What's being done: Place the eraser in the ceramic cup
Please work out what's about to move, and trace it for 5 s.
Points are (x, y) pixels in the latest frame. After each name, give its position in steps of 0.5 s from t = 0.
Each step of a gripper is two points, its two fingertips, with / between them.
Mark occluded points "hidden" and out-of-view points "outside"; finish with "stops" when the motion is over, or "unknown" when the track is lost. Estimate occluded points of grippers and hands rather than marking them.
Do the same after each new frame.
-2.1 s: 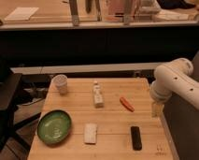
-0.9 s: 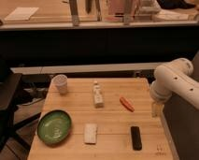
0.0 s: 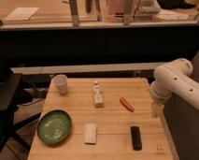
robot's right gripper: (154, 115)/(148, 93) (146, 123)/(139, 100) (143, 128)/(134, 105) (142, 131)/(130, 109) (141, 135)/(127, 114) (142, 138)/(126, 117) (143, 139)/(126, 120) (145, 142)/(127, 123) (147, 144)/(128, 125) (148, 145)/(128, 127) (148, 146)/(128, 128)

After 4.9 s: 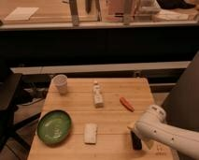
black eraser: (136, 138) (136, 138) (136, 138) (136, 138) (136, 138) (136, 138) (136, 138) (136, 138) (137, 139) (139, 140) (141, 141)
robot's right gripper: (148, 145)/(128, 128) (148, 146)/(129, 129) (148, 147)/(129, 130) (149, 147)/(129, 131) (149, 148)/(129, 132) (150, 149)/(130, 133) (150, 150)/(130, 134) (150, 151)/(130, 135) (149, 151)/(130, 137) (147, 150)/(131, 138) (145, 148)/(134, 140)

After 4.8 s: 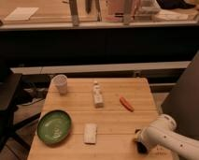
black eraser: (141, 141) (140, 141) (140, 140) (141, 138) (141, 135) (140, 132) (138, 128) (135, 124) (131, 120) (127, 117) (124, 114)
robot's right gripper: (146, 149)/(133, 139) (144, 147)/(135, 141) (142, 146)/(137, 142) (140, 140)/(138, 139) (140, 138)/(138, 136) (138, 134)/(136, 132) (136, 131)/(134, 130) (133, 126)/(131, 126) (129, 123)/(127, 122) (125, 119)/(123, 119) (123, 117)/(121, 116)

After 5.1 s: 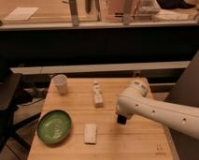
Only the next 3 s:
black eraser: (124, 113) (120, 109) (116, 103) (111, 98) (104, 93) (100, 89) (95, 84)
robot's right gripper: (122, 116)/(120, 116) (119, 112)/(117, 112) (115, 107)/(113, 107) (110, 102)/(108, 101) (104, 97)/(101, 97) (99, 93)/(97, 93) (94, 89)/(92, 89)

